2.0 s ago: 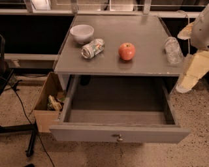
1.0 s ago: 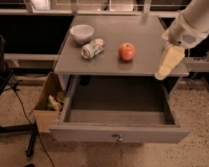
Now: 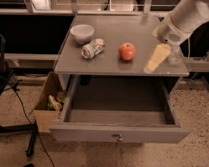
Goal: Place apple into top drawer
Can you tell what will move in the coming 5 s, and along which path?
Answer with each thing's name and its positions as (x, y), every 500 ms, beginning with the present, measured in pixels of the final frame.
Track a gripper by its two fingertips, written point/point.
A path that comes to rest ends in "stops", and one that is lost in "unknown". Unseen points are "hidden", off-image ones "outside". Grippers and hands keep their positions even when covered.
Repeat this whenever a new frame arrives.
robot gripper with yellow fingers: (148, 70)/(153, 34) (140, 67)/(148, 33) (132, 63)/(142, 32) (125, 61)/(137, 32) (122, 62)/(135, 33) (121, 63)/(133, 35) (121, 64)/(132, 37) (120, 63)/(131, 40) (120, 62)/(129, 42) (120, 59)/(126, 45) (121, 57)/(126, 44)

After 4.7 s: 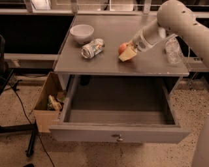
red apple: (126, 51) (129, 49) (133, 46) (141, 51) (143, 53) (144, 56) (145, 63) (143, 74) (141, 82) (139, 89) (136, 93)
robot gripper with yellow fingers: (121, 58)/(126, 45) (123, 57)/(128, 42) (127, 55)/(133, 38) (135, 61)/(140, 43) (138, 64)/(143, 45) (138, 68)/(144, 47) (138, 76)/(145, 53) (137, 86)/(142, 64) (135, 93)/(139, 72) (133, 100)/(137, 80) (129, 104)/(133, 84)

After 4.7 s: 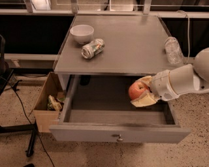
red apple: (139, 92) (134, 94) (129, 96) (127, 98) (126, 100) (123, 101) (118, 101) (117, 101) (116, 101) stops
robot gripper with yellow fingers: (132, 102)/(136, 83) (128, 104)/(131, 85) (123, 106)/(126, 87) (121, 108)/(125, 89) (120, 109)/(124, 91) (118, 110)/(121, 93) (114, 110)/(117, 94) (113, 110)/(116, 94) (112, 109)/(115, 94) stops

